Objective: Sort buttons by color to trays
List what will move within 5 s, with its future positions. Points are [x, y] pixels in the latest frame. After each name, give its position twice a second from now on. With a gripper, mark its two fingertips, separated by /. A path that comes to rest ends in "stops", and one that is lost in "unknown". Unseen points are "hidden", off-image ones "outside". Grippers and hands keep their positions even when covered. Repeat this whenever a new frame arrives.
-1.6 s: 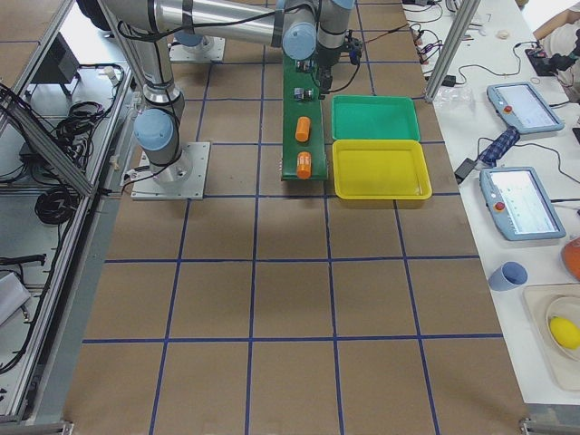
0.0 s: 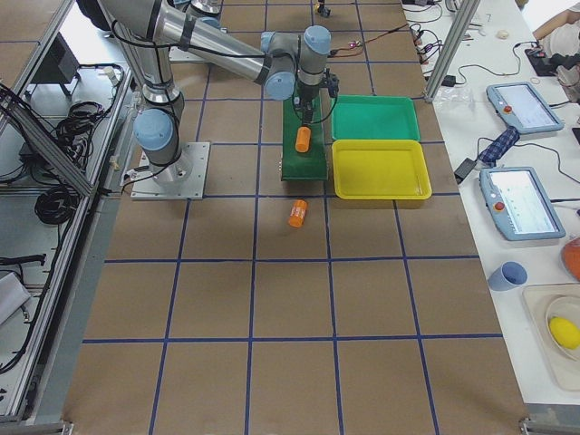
plain orange cylinder: [303, 139] [303, 143] [304, 147] [304, 150] [304, 153] [304, 156] [304, 160] [304, 164] [299, 175] [291, 190] [286, 199]
green push button: [304, 103] [304, 107] [304, 111] [304, 113] [304, 116] [304, 119] [305, 122] [305, 125] [321, 119] [346, 109] [362, 106]
yellow push button: [324, 11] [324, 11] [323, 11] [319, 13] [316, 15] [308, 23] [304, 30] [302, 36] [302, 40] [301, 43] [301, 45]
robot's left gripper: [329, 1]/[324, 10] [332, 8]/[325, 17] [328, 13]/[326, 17] [329, 11]/[328, 14] [318, 19]/[318, 23] [307, 30]/[306, 34] [307, 36]/[306, 40] [309, 26]/[306, 36] [305, 5]/[301, 16] outside/[283, 6] outside/[284, 0]
robot's right gripper: [302, 108]/[304, 126] [302, 108]/[304, 126] [302, 109]/[304, 126] [301, 108]/[303, 126] [300, 108]/[302, 126] [299, 110]/[301, 128] [297, 113]/[299, 131] [297, 116]/[299, 132] [300, 121]/[301, 129] [338, 100]/[340, 109] [357, 100]/[360, 109]

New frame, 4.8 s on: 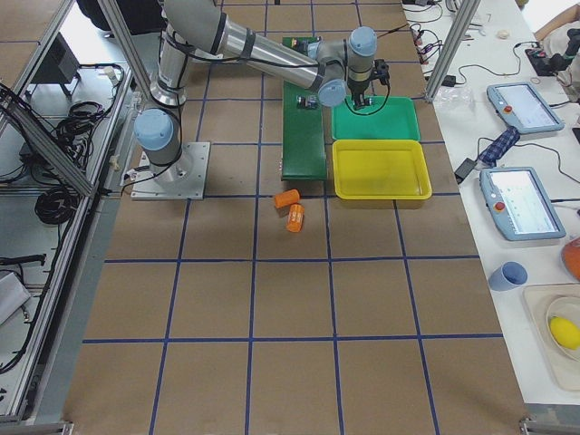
green push button: [362, 102] [362, 113] [362, 123] stops
green push button: [306, 102] [307, 105] [307, 108] [307, 112] [307, 116] [307, 119] [307, 122] [307, 125] [316, 126] [340, 125] [362, 123]
robot's left gripper: outside/[279, 5] outside outside outside outside outside stops
robot's right gripper: [354, 100]/[357, 108] [356, 95]/[362, 113] [345, 94]/[351, 113] [314, 105]/[318, 123] [303, 108]/[305, 125] [304, 107]/[306, 125] [305, 109]/[307, 126] [305, 115]/[306, 131] [305, 122]/[306, 130] [331, 118]/[333, 125] [360, 116]/[362, 124]

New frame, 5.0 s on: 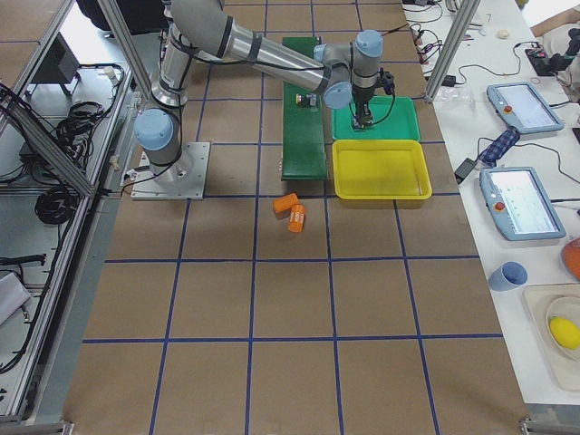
yellow push button: [306, 100] [306, 103] [306, 105] [306, 109] [306, 112] [306, 116] [307, 118] [307, 121] [307, 125] [313, 130] [337, 142]
robot's right gripper: [359, 116]/[361, 123] [360, 111]/[364, 127] [347, 101]/[352, 119] [321, 101]/[325, 119] [310, 109]/[313, 127] [308, 110]/[312, 128] [308, 110]/[311, 128] [308, 111]/[311, 129] [307, 114]/[310, 131] [307, 122]/[309, 131] [323, 126]/[324, 133]

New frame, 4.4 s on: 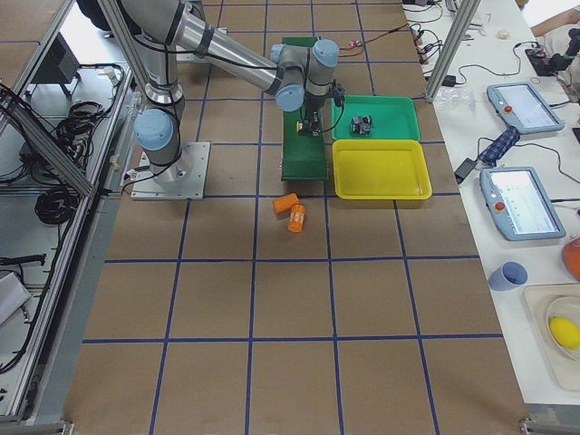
yellow push button: [307, 128] [332, 139] [356, 151] [370, 160] [370, 167] [370, 172] stops
yellow push button: hidden hidden hidden hidden hidden [303, 110] [303, 113] [303, 116] [303, 118] [303, 122] [303, 125]
robot's right gripper: [307, 119]/[309, 132] [316, 124]/[317, 131] [356, 144]/[357, 152] [372, 158]/[374, 166] [366, 142]/[372, 162] [353, 112]/[358, 132] [320, 102]/[323, 121] [306, 110]/[309, 129] [307, 110]/[310, 128] [308, 111]/[312, 129] [308, 117]/[311, 132]

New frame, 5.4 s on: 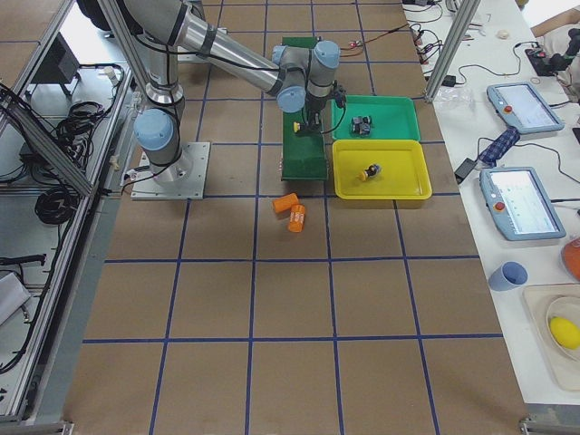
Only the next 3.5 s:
yellow push button: [304, 128] [336, 133] [362, 140] [372, 151] stops
robot's right gripper: [309, 125]/[310, 131] [338, 127]/[340, 133] [371, 137]/[373, 144] [369, 131]/[374, 148] [356, 107]/[361, 126] [339, 73]/[343, 91] [339, 68]/[341, 87] [348, 70]/[351, 89]

